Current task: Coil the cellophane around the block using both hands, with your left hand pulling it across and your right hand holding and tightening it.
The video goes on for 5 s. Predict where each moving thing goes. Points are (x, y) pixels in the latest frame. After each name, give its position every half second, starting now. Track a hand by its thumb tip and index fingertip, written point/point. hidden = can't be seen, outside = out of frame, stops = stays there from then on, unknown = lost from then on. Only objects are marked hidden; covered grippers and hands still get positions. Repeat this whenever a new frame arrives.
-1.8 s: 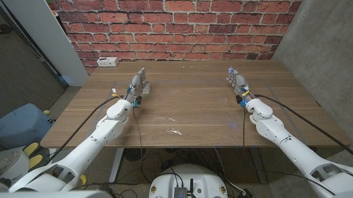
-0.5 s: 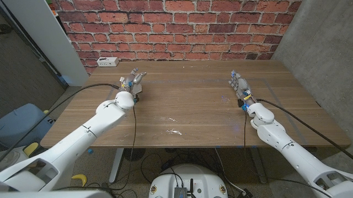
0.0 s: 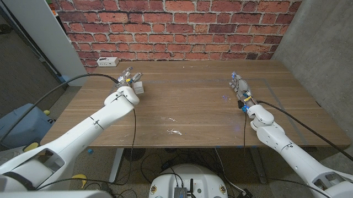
small white block: (138, 87) (139, 87) (139, 87) (139, 87) (140, 86) (140, 86) hidden hidden (149, 74) (159, 71) (171, 71)
left robot hand: (141, 74)/(132, 68) (141, 77)/(133, 71) (141, 80)/(134, 75) (142, 82)/(135, 77) (142, 83)/(136, 79) (142, 84)/(138, 79) (143, 83)/(139, 78) (146, 80)/(145, 73) (152, 75)/(154, 66) (161, 72)/(164, 63) (172, 72)/(176, 66)
right robot hand: (229, 84)/(233, 74) (230, 84)/(233, 74) (230, 85)/(234, 75) (231, 84)/(234, 74) (231, 84)/(234, 74) (231, 84)/(235, 74) (232, 84)/(235, 75) (234, 84)/(237, 75) (237, 84)/(240, 75) (239, 84)/(242, 74) (240, 84)/(243, 75)

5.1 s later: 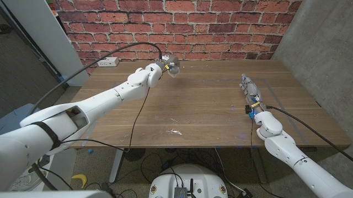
small white block: (173, 71) (179, 75) (184, 78) (187, 82) (187, 86) (189, 88) stops
left robot hand: (174, 73)/(179, 67) (179, 76)/(185, 71) (184, 79)/(191, 75) (187, 83)/(193, 79) (187, 87)/(194, 83) (188, 89)/(195, 85) (189, 91)/(196, 87) (188, 89)/(199, 81) (191, 86)/(197, 74) (191, 88)/(194, 77) (191, 91)/(192, 81)
right robot hand: (240, 85)/(243, 75) (241, 86)/(244, 76) (243, 87)/(246, 77) (244, 88)/(246, 77) (244, 88)/(246, 78) (244, 88)/(247, 77) (244, 87)/(246, 76) (243, 87)/(245, 76) (242, 87)/(243, 77) (240, 89)/(238, 80) (237, 91)/(233, 83)

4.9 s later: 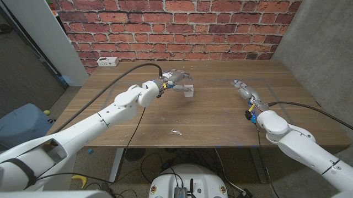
left robot hand: (191, 90)/(192, 80) (191, 96)/(192, 85) (192, 102)/(192, 90) (190, 108)/(190, 96) (188, 115)/(187, 102) (185, 122)/(184, 109) (182, 130)/(182, 116) (177, 135)/(178, 120) (169, 134)/(175, 122) (167, 133)/(173, 124) (168, 132)/(172, 121)
right robot hand: (238, 91)/(233, 82) (234, 94)/(232, 86) (230, 97)/(230, 90) (227, 102)/(228, 95) (225, 109)/(226, 100) (224, 115)/(224, 106) (224, 120)/(224, 108) (224, 124)/(223, 110) (223, 127)/(222, 112) stops

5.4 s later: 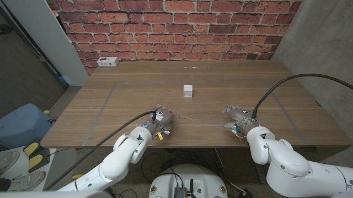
clear cellophane sheet: (188, 102) (188, 102) (188, 102) (188, 102) (188, 102) (188, 101) (188, 100) (188, 99) (189, 97) (189, 94) (189, 92)
left robot hand: (168, 131)/(172, 119) (178, 132)/(177, 112) (173, 134)/(175, 117) (169, 135)/(173, 123) (167, 134)/(172, 123) (166, 131)/(170, 119) (166, 128)/(169, 116) (167, 124)/(170, 114) (169, 119)/(171, 109) (169, 114)/(172, 105) (168, 109)/(171, 99)
right robot hand: (224, 126)/(223, 112) (224, 127)/(222, 112) (223, 126)/(222, 112) (223, 125)/(221, 111) (222, 125)/(221, 111) (222, 124)/(221, 110) (221, 124)/(220, 109) (219, 122)/(218, 108) (218, 117)/(216, 110) (217, 111)/(215, 108) (216, 105)/(215, 101)

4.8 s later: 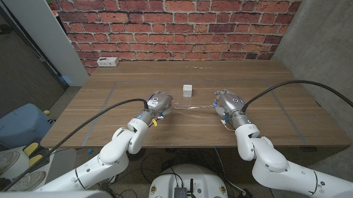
clear cellophane sheet: (189, 93) (189, 90) (189, 88) (189, 86) (189, 85) (189, 84) stops
left robot hand: (169, 112)/(172, 102) (167, 104)/(170, 95) (165, 96)/(168, 86) (163, 86)/(166, 76) (164, 81)/(166, 70) (164, 75)/(167, 64) (165, 73)/(167, 63) (166, 73)/(168, 63) (168, 74)/(170, 64) (171, 75)/(173, 64) (175, 76)/(177, 65)
right robot hand: (216, 107)/(215, 104) (217, 101)/(216, 97) (216, 95)/(216, 91) (215, 87)/(214, 84) (213, 82)/(213, 78) (212, 76)/(212, 73) (212, 73)/(211, 69) (211, 71)/(211, 68) (213, 71)/(212, 67) (214, 71)/(214, 65) (217, 70)/(217, 58)

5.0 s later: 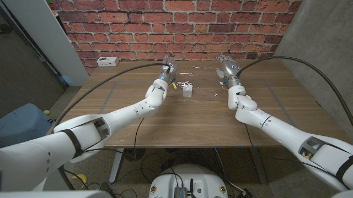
left robot hand: (175, 76)/(177, 65) (177, 77)/(179, 65) (177, 77)/(180, 65) (178, 78)/(180, 65) (177, 77)/(179, 64) (176, 76)/(177, 64) (177, 75)/(175, 67) (182, 79)/(176, 69) (179, 85)/(175, 72) (175, 87)/(171, 78) (172, 90)/(170, 82)
right robot hand: (217, 70)/(217, 58) (214, 70)/(214, 62) (209, 78)/(208, 71) (204, 86)/(203, 79) (202, 90)/(199, 86) (200, 92)/(197, 89) stops

